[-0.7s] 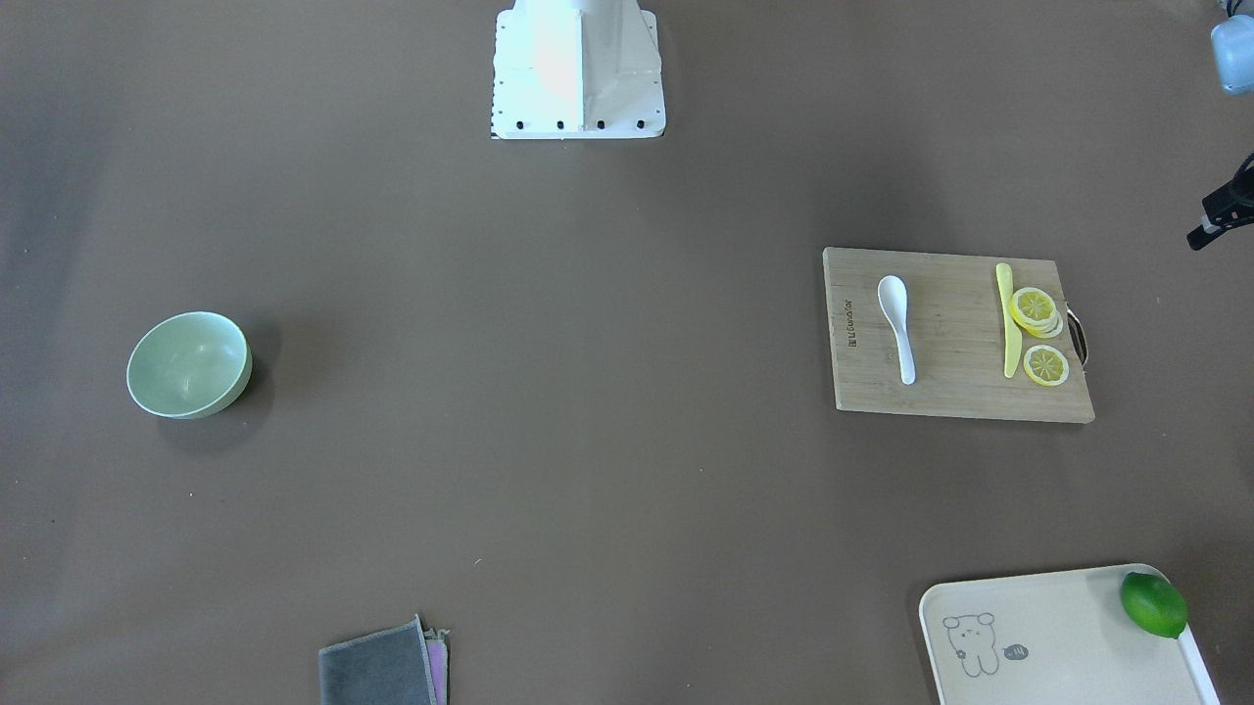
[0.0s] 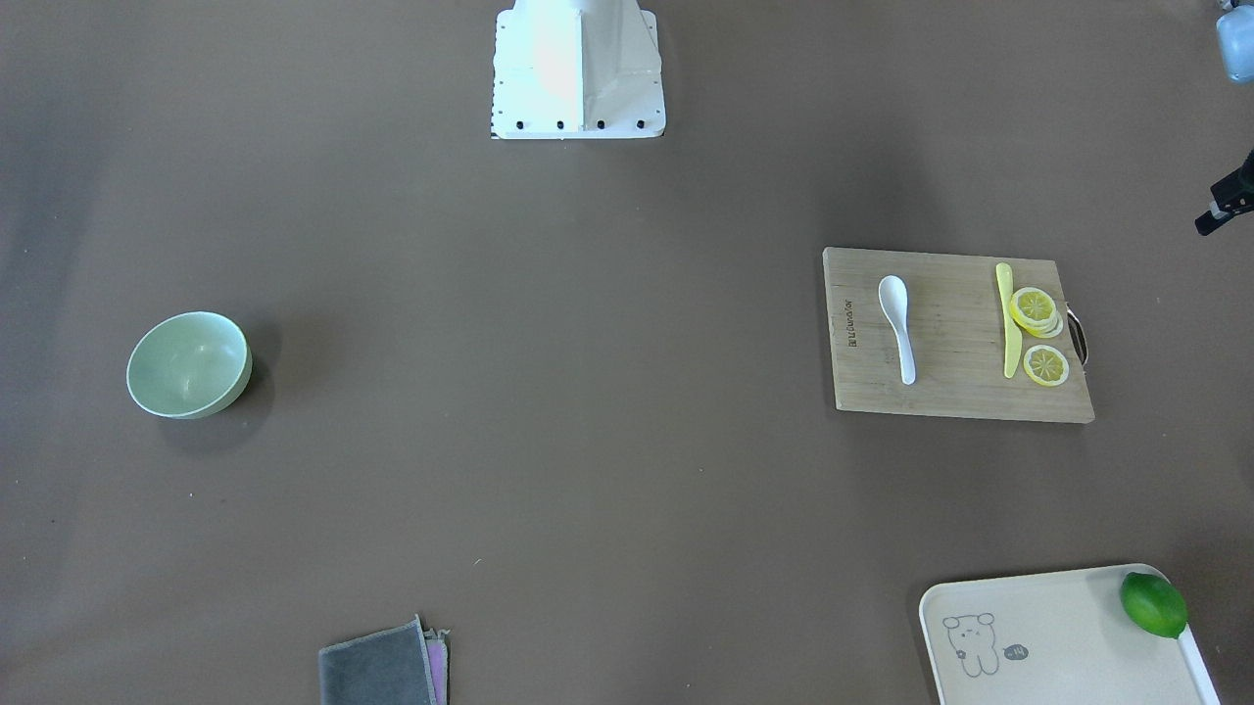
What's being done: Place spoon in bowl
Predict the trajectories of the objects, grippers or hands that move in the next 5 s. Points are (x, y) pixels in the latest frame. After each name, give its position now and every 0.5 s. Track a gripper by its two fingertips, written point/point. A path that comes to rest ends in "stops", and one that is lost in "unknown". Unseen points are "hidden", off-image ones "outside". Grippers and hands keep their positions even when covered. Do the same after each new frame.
light green bowl: (190, 364) (190, 364) (190, 364) (190, 364) (190, 364) (190, 364) (190, 364) (190, 364) (217, 371) (255, 380) (363, 358)
white soup spoon: (897, 323) (897, 323) (897, 323) (897, 323) (897, 323) (897, 323) (897, 323) (897, 323) (897, 323) (897, 323) (853, 319)
robot's left gripper: outside/(1203, 230) outside/(1206, 239) outside/(1207, 243) outside/(1208, 244) outside/(1208, 250) (1209, 303)/(1140, 294) (1047, 339)/(978, 334) (979, 337)/(914, 336) (975, 335)/(910, 335) (965, 336)/(904, 335) (930, 338)/(884, 338)
robot's right gripper: outside outside outside outside outside outside (167, 405)/(88, 427) (198, 403)/(123, 423) (178, 394)/(123, 410) (193, 399)/(186, 401) (399, 374)/(396, 375)

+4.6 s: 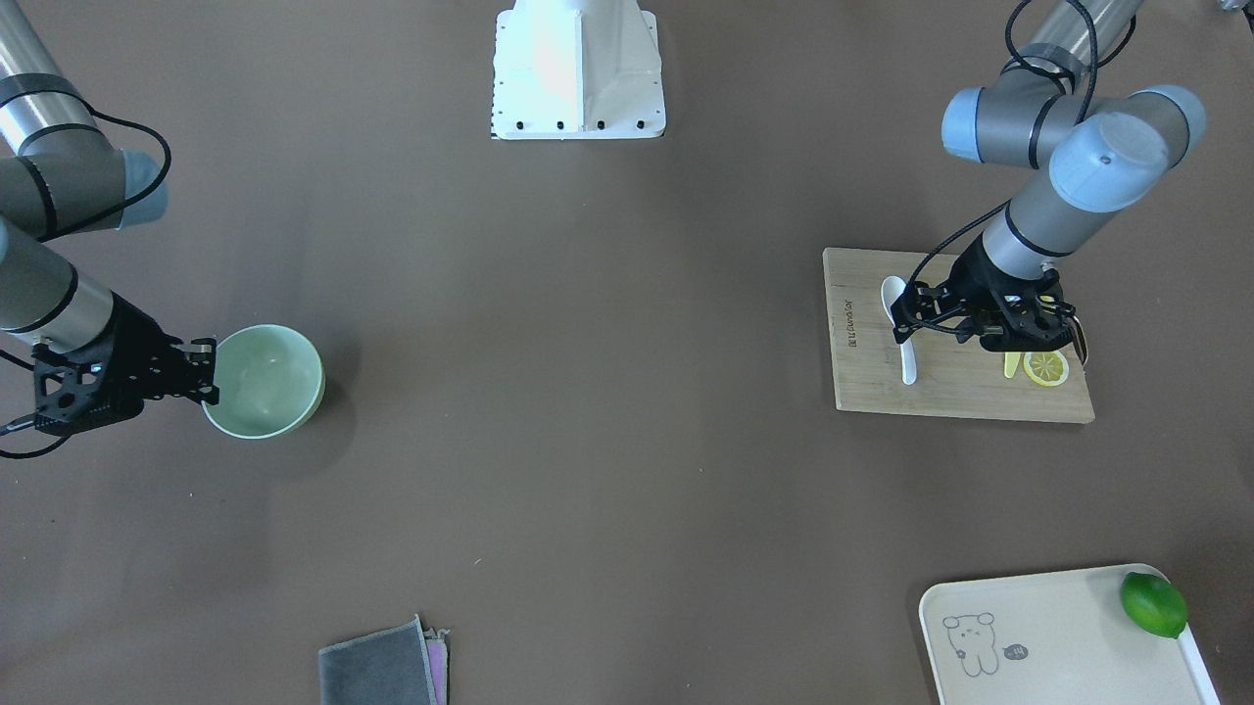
light green bowl: (263, 382) (386, 352) (510, 323) (631, 294) stops
white soup spoon: (897, 323) (843, 318) (788, 313) (733, 308) (684, 312) (634, 317) stops
robot's left gripper: (959, 336)/(899, 336) (924, 339)/(886, 338) (888, 342)/(877, 342) (740, 320)/(729, 320) (642, 285)/(614, 284) (789, 296)/(723, 285) (1043, 294)/(973, 278) (1180, 276)/(1106, 262) (1227, 263)/(1149, 255) outside/(1175, 263) (1242, 263)/(1165, 260)
robot's right gripper: (217, 399)/(214, 399) (444, 362)/(441, 363) (574, 307)/(571, 307) (560, 306)/(517, 315) (387, 308)/(319, 329) (168, 326)/(93, 350) outside outside stops

